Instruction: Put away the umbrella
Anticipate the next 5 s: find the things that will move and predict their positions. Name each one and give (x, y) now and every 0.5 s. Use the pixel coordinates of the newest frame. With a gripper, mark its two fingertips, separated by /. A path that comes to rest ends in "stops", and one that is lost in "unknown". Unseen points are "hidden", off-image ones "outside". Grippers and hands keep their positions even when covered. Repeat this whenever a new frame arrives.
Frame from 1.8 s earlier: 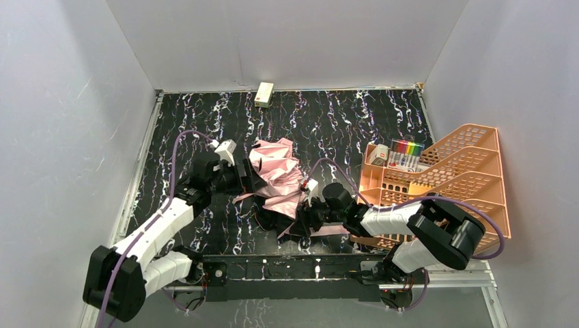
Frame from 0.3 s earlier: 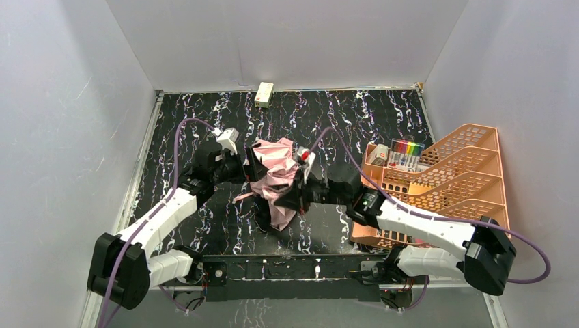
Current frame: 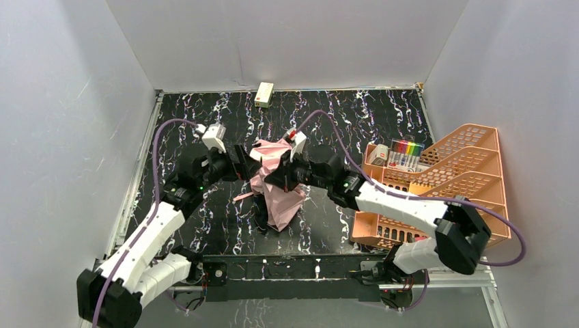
robot's left gripper: (241, 163)/(261, 164) (235, 174)/(256, 176) (242, 181)/(261, 182) (251, 189)/(268, 189) (261, 183)/(265, 183) (266, 185)/(266, 185) (273, 190)/(274, 191) (251, 189)/(270, 192) (247, 191)/(266, 190) (260, 195)/(268, 196) (260, 201)/(269, 202)
robot's right gripper: (266, 177)/(266, 177) (268, 142)/(268, 142) (276, 147)/(276, 147) (289, 149)/(289, 149) stops

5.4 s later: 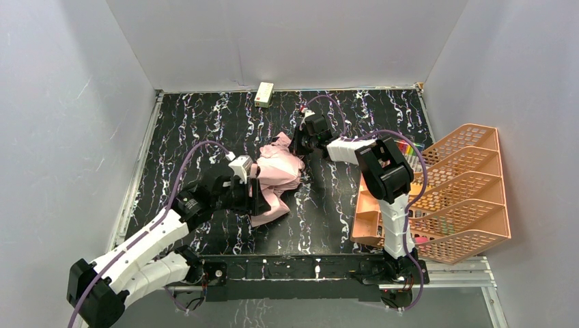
robot's left gripper: (259, 205)/(270, 208) (264, 205)/(264, 205) (285, 176)/(285, 176) (289, 147)/(289, 147) (267, 142)/(267, 142) (276, 153)/(276, 153) (275, 160)/(275, 160) (278, 163)/(278, 163) (279, 164)/(279, 164) (277, 165)/(279, 165) (261, 145)/(277, 145)
robot's right gripper: (288, 150)/(288, 150) (287, 150)/(287, 150) (286, 151)/(286, 151) (281, 157)/(281, 157) (280, 162)/(280, 162) (286, 164)/(289, 163) (301, 158)/(314, 154) (286, 145)/(288, 144) (274, 163)/(274, 163) (279, 168)/(279, 168) (281, 167)/(281, 167)

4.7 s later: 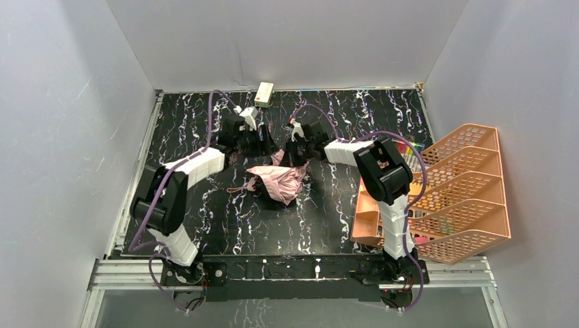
robot's left gripper: (265, 151)/(278, 150) (239, 154)/(260, 155) (259, 191)/(278, 193) (264, 173)/(280, 175) (269, 170)/(278, 171) (276, 175)/(279, 176) (273, 191)/(280, 193) (274, 193)/(281, 195) (268, 188)/(281, 192) (270, 188)/(279, 191) (277, 190)/(277, 190)

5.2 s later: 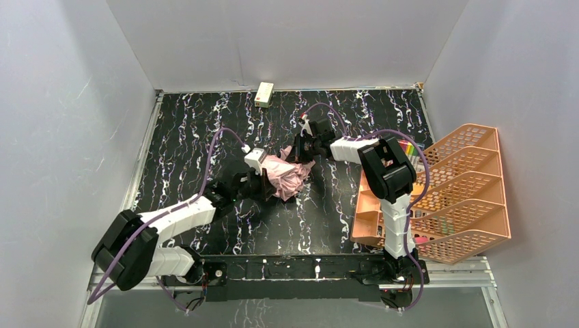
pink folding umbrella: (285, 176) (284, 176) (285, 178) (285, 182) (284, 185) (283, 188) (285, 179) (288, 165) stops
robot's left gripper: (277, 190)/(277, 190) (276, 196)/(276, 196) (272, 183)/(272, 183) (270, 186)/(277, 193) (259, 200)/(277, 206) (260, 210)/(277, 216) (268, 207)/(284, 215) (269, 190)/(288, 202) (278, 196)/(284, 200) (284, 210)/(284, 210) (266, 212)/(284, 220)
robot's right gripper: (287, 162)/(287, 162) (287, 161)/(287, 161) (286, 162)/(286, 162) (286, 161)/(286, 161) (286, 161)/(286, 161) (286, 161)/(286, 161) (289, 146)/(289, 146) (294, 138)/(294, 138) (294, 138)/(294, 138) (295, 138)/(295, 138) (298, 138)/(299, 138)

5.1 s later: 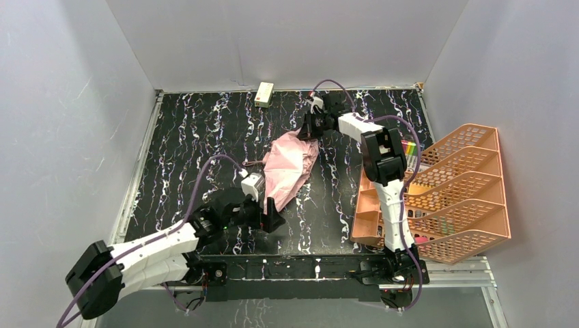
robot's left gripper: (267, 213)/(285, 221) (251, 203)/(272, 206) (260, 208)/(280, 214) (279, 222)/(288, 226) (271, 216)/(290, 223) (256, 161)/(280, 162) (275, 129)/(292, 129) (287, 129)/(294, 130) (290, 128)/(290, 128) (284, 149)/(286, 150) (285, 217)/(292, 222)
robot's right gripper: (297, 138)/(297, 138) (306, 125)/(311, 125) (310, 135)/(316, 135) (315, 145)/(318, 144) (313, 156)/(316, 156) (301, 197)/(305, 197) (305, 197)/(310, 197) (307, 199)/(312, 199) (307, 198)/(313, 198) (310, 183)/(316, 183) (302, 169)/(306, 168)

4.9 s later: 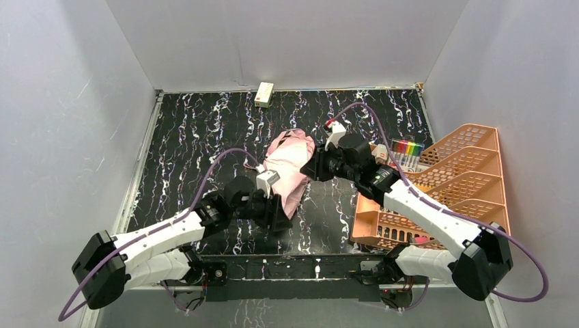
robot's left gripper: (284, 220)/(292, 224) (280, 231)/(293, 238) (278, 237)/(294, 246) (268, 204)/(289, 211) (260, 144)/(281, 144) (277, 143)/(294, 141) (290, 139)/(302, 137) (297, 132)/(304, 131) (298, 130)/(302, 130) (295, 137)/(301, 137) (298, 132)/(299, 132)
robot's right gripper: (301, 169)/(305, 168) (282, 183)/(285, 183) (285, 206)/(287, 206) (291, 205)/(293, 205) stops

